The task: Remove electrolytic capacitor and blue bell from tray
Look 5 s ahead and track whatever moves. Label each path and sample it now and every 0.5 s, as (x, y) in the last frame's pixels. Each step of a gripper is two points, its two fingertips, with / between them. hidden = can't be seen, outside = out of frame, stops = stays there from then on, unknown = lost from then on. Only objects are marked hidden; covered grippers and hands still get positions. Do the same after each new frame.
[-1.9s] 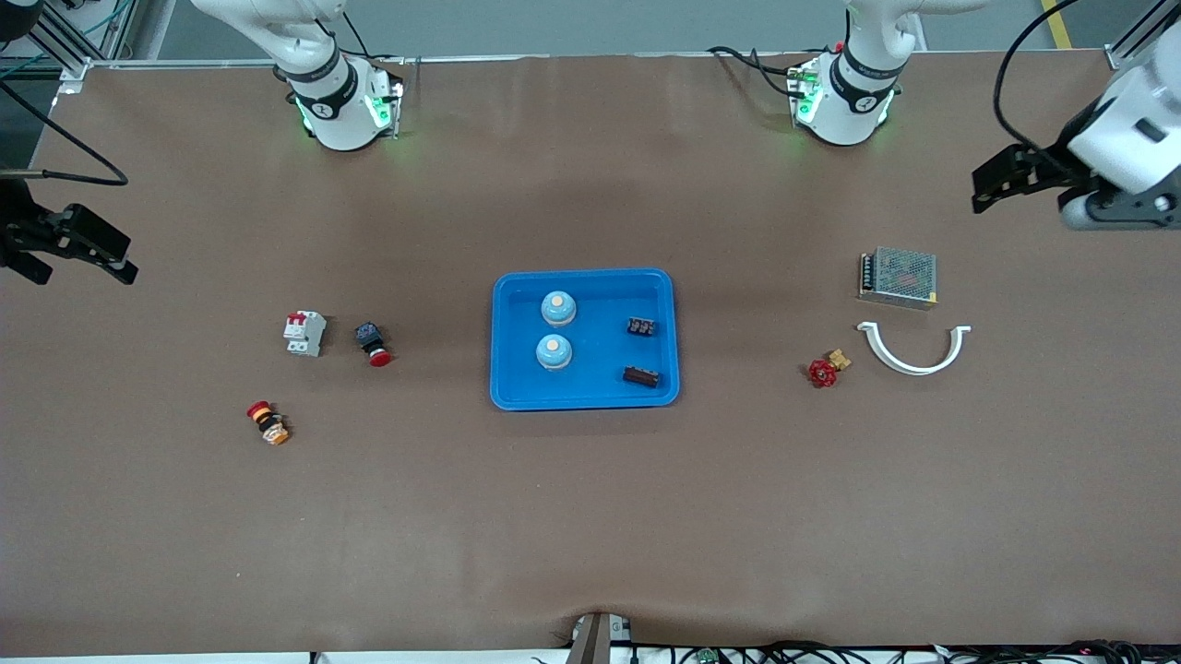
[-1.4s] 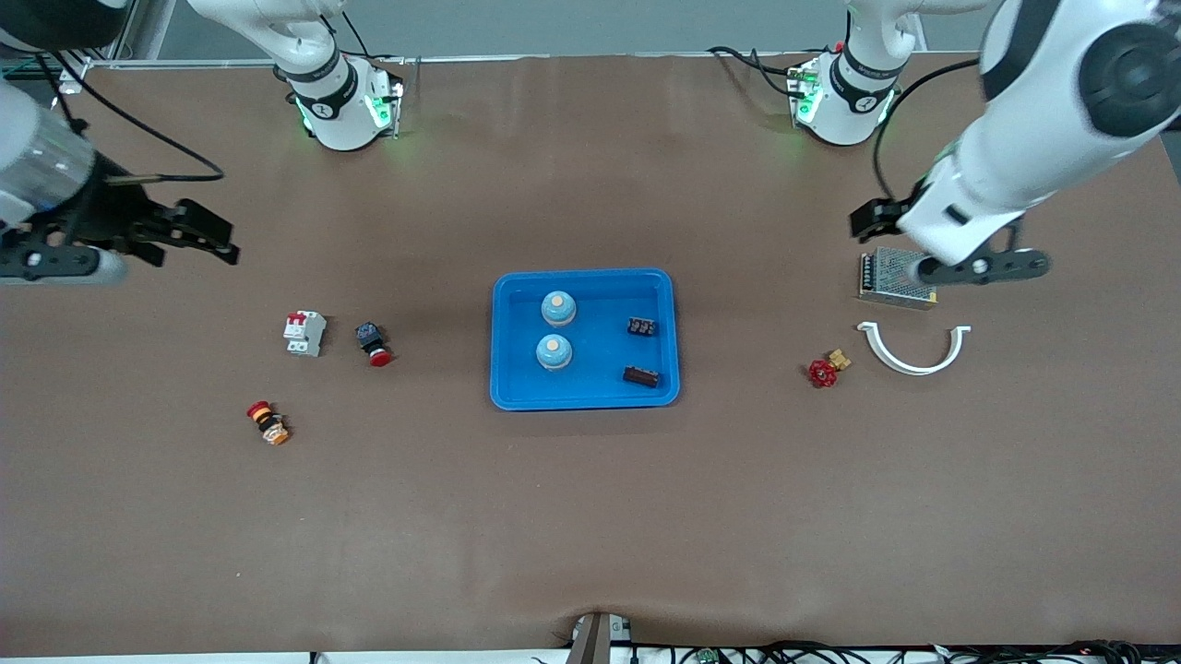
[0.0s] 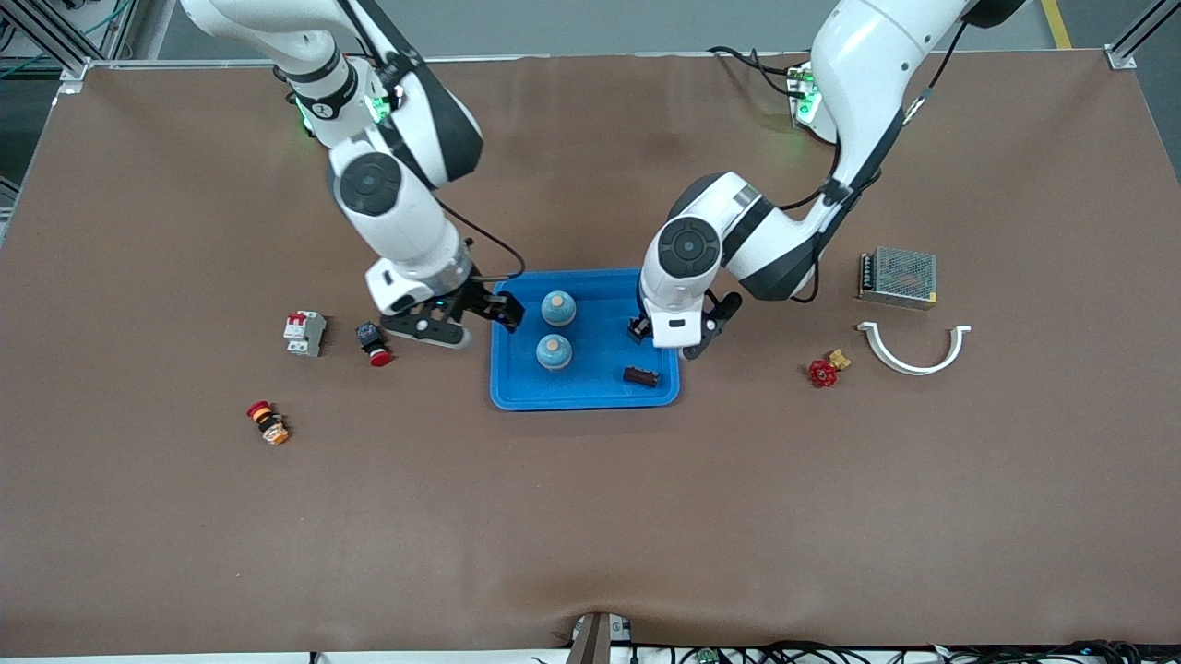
blue bell: (554, 352) (554, 352) hidden hidden hidden hidden hidden hidden hidden (382, 384) (333, 381)
robot's left gripper: (641, 331)/(668, 299) (638, 341)/(651, 312) (640, 336)/(647, 315) (654, 348)/(659, 332) (726, 354)/(733, 338) (797, 359)/(807, 343) (860, 354)/(873, 340) (900, 353)/(914, 342) (898, 343)/(914, 334) (914, 336)/(930, 329) (905, 341)/(924, 333)
robot's right gripper: (464, 318)/(514, 328) (510, 323)/(559, 330) (519, 344)/(567, 350) (519, 352)/(567, 357) (526, 355)/(573, 359) (527, 356)/(573, 359) (534, 358)/(567, 361) (534, 361)/(567, 363) (496, 369)/(532, 369) (403, 384)/(442, 375) (290, 404)/(328, 382)

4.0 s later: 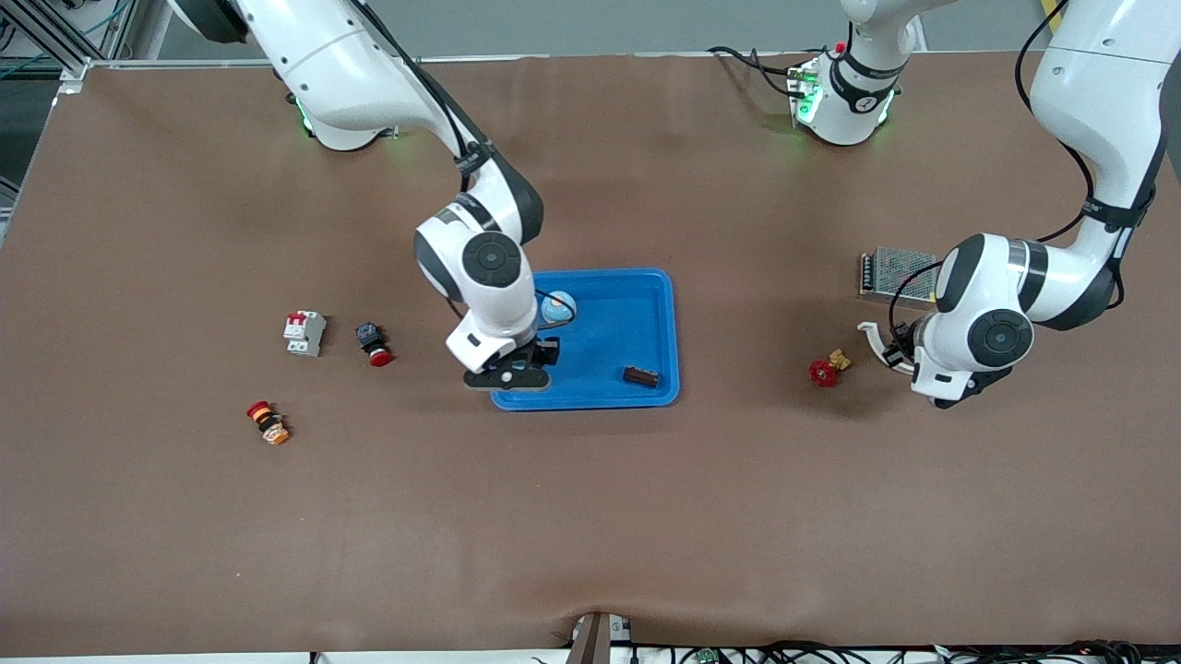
blue bell: hidden (382, 384) (339, 381) (264, 377) (190, 373) (213, 358) (224, 353) (231, 353) (238, 353) stops
robot's left gripper: (898, 344)/(914, 335) (914, 336)/(930, 329) (905, 341)/(923, 333) (900, 345)/(941, 327) (866, 344)/(912, 318) (783, 355)/(820, 319) (691, 377)/(715, 332) (653, 386)/(666, 340) (638, 393)/(646, 347) (636, 390)/(643, 348) (637, 384)/(640, 362)
robot's right gripper: (501, 369)/(537, 368) (411, 382)/(450, 375) (299, 402)/(337, 381) (196, 407)/(230, 379) (169, 390)/(198, 362) (199, 373)/(226, 348) (209, 367)/(236, 343) (218, 365)/(245, 342) (226, 368)/(252, 345) (232, 370)/(257, 347) (224, 375)/(261, 342)

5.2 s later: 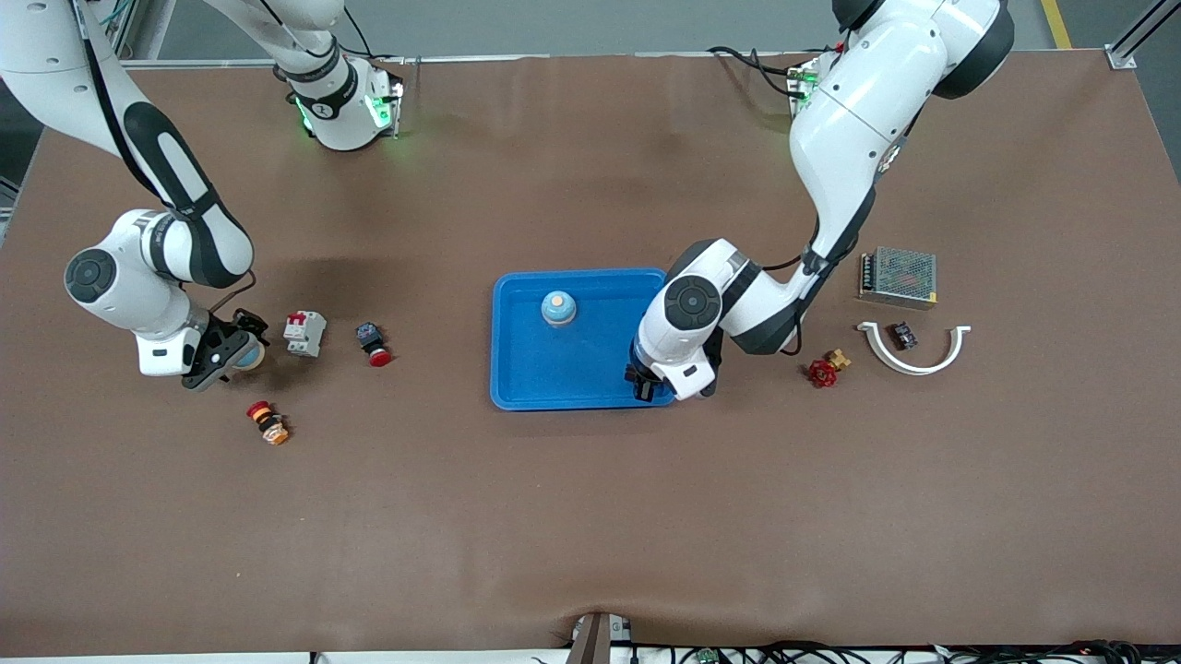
dark brown electrolytic capacitor: (640, 376) (673, 380) (760, 382) (852, 384) (925, 388) (922, 398) (916, 404) stops
robot's left gripper: (637, 383)/(640, 368) (669, 384)/(673, 368) (759, 380)/(767, 363) (869, 374)/(882, 362) (915, 383)/(930, 373) (916, 399)/(930, 390) (911, 404)/(926, 395) (909, 415)/(943, 393) (933, 423)/(982, 399) (992, 403)/(1058, 382) (992, 375)/(1062, 356)
robot's right gripper: (223, 376)/(261, 344) (208, 367)/(250, 332) (244, 332)/(297, 305) (367, 286)/(425, 277) (451, 275)/(507, 272) (498, 285)/(549, 284) (521, 295)/(569, 293) (526, 300)/(573, 297) (534, 306)/(580, 302) (534, 310)/(580, 306) (540, 313)/(573, 309)

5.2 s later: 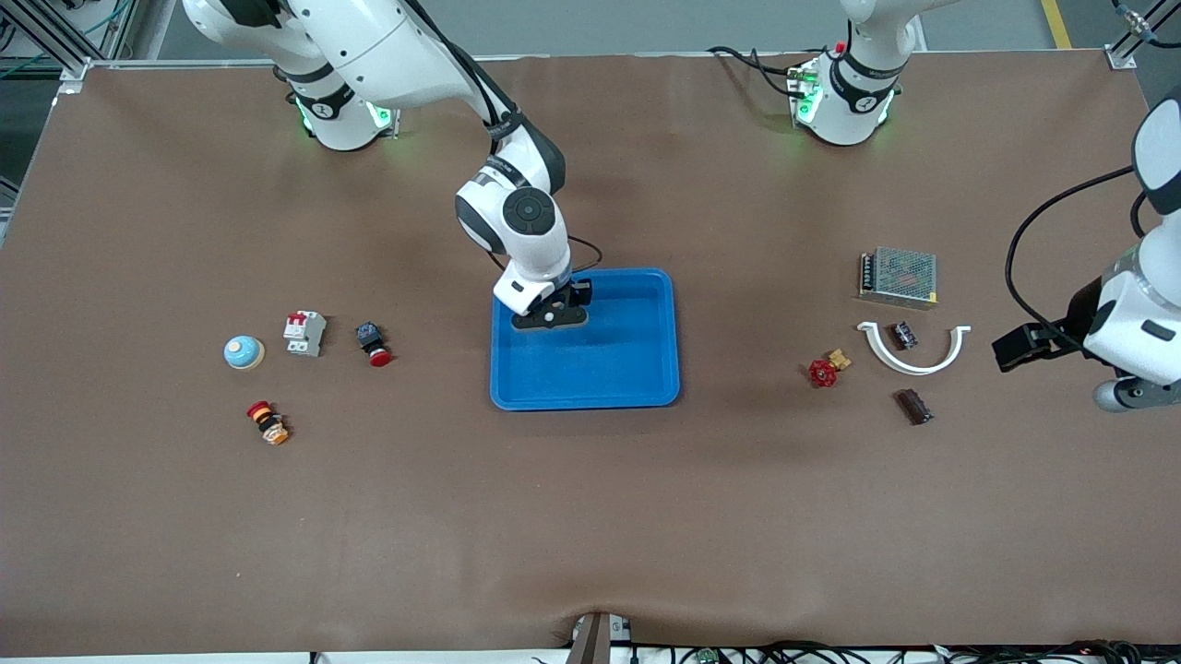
blue bell: hidden hidden hidden (406, 366) (347, 391) (349, 419) stops
robot's left gripper: (1006, 364)/(1081, 351) (991, 312)/(1072, 302) (1001, 260)/(1083, 253) (1008, 249)/(1090, 241) (1000, 244)/(1082, 236) (979, 234)/(1061, 229) (965, 228)/(1046, 225) (969, 226)/(1050, 224) (985, 220)/(1064, 218) (977, 215)/(1056, 214) (971, 214)/(1050, 214)
robot's right gripper: (541, 313)/(572, 310) (540, 316)/(572, 313) (485, 332)/(521, 324) (388, 371)/(424, 354) (325, 401)/(359, 379) (329, 429)/(358, 407) (331, 433)/(360, 411) (322, 437)/(363, 407) (330, 416)/(377, 393) (308, 340)/(368, 325) (200, 257)/(273, 249)

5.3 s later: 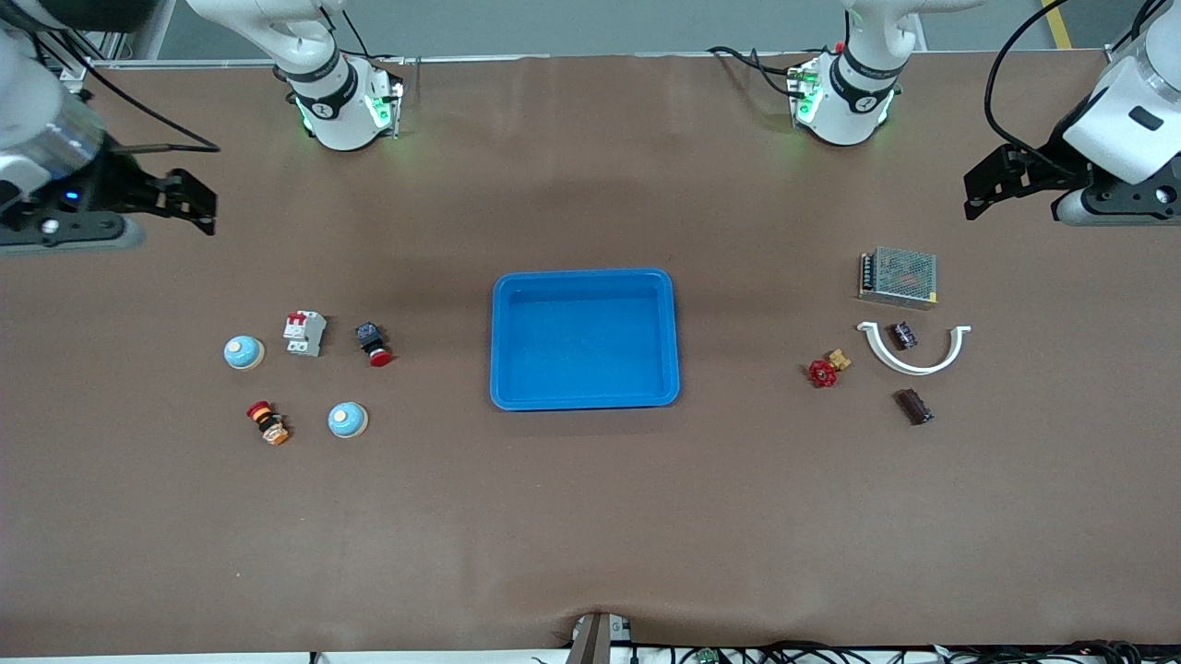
robot's right gripper: (129, 234)/(207, 229) outside/(59, 216) outside/(55, 221) outside/(73, 219) outside/(83, 220) outside/(84, 219) outside/(86, 218) (2, 219)/(92, 216) stops

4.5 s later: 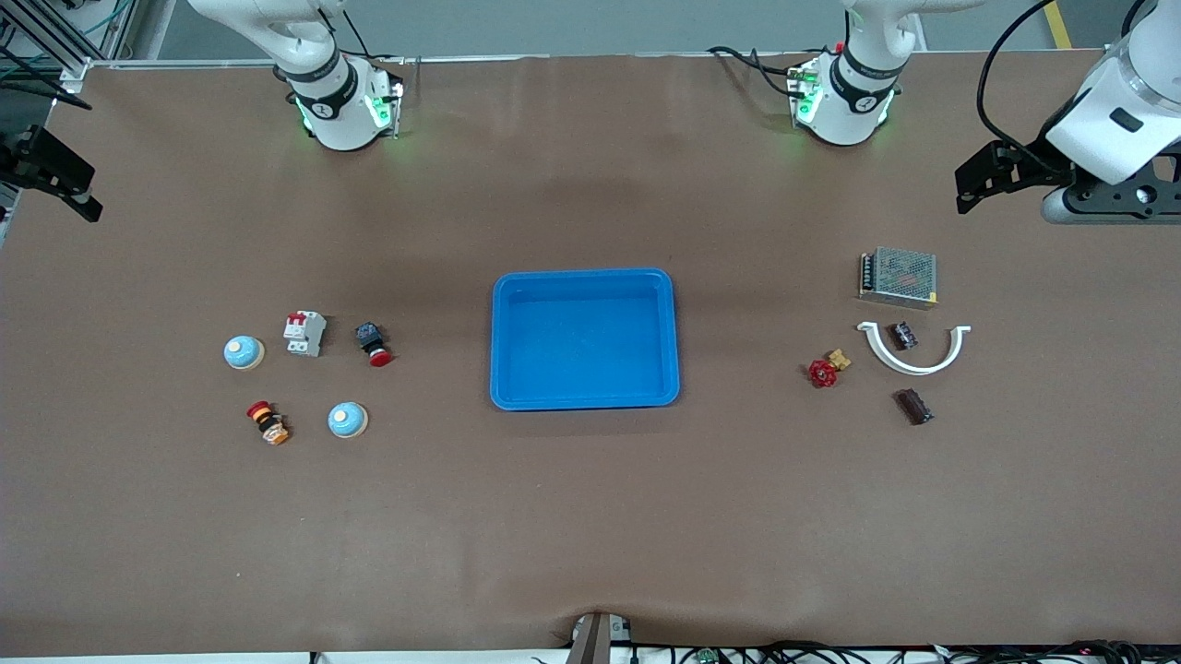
robot's left gripper: (963, 207)/(1042, 208) (963, 211)/(1042, 212) (961, 214)/(1041, 215) (961, 214)/(1040, 215) (961, 214)/(1040, 215) (960, 214)/(1040, 215) (960, 217)/(1039, 218) (956, 219)/(1035, 220) (973, 217)/(1055, 218) (1018, 234)/(1099, 229) (1043, 253)/(1124, 246)
robot's right gripper: (6, 220)/(96, 216) (6, 220)/(97, 216) (6, 220)/(97, 216) outside/(89, 200) (1, 191)/(91, 188) stops

